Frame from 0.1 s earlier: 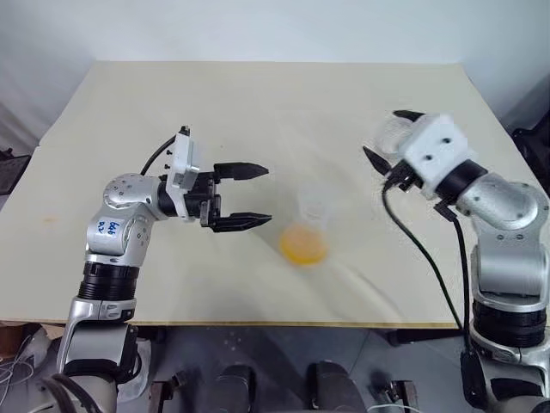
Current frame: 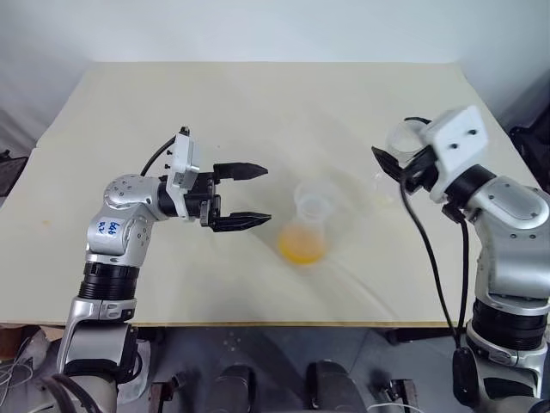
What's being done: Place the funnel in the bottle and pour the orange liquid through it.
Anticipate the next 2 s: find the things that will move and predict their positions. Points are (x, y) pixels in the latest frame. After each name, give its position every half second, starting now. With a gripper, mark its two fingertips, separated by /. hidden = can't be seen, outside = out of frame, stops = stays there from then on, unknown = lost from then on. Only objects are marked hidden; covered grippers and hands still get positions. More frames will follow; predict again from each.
clear plastic measuring cylinder: (401, 165) (412, 179) (423, 193) stops
left gripper: (268, 171)/(272, 218) (264, 165)/(268, 210) (260, 158)/(265, 203) (239, 169)/(244, 212) (203, 195)/(210, 233)
right gripper: (371, 147)/(403, 119) (389, 162)/(429, 141) (406, 176)/(455, 163) (422, 206)/(459, 185) (432, 245)/(452, 206)

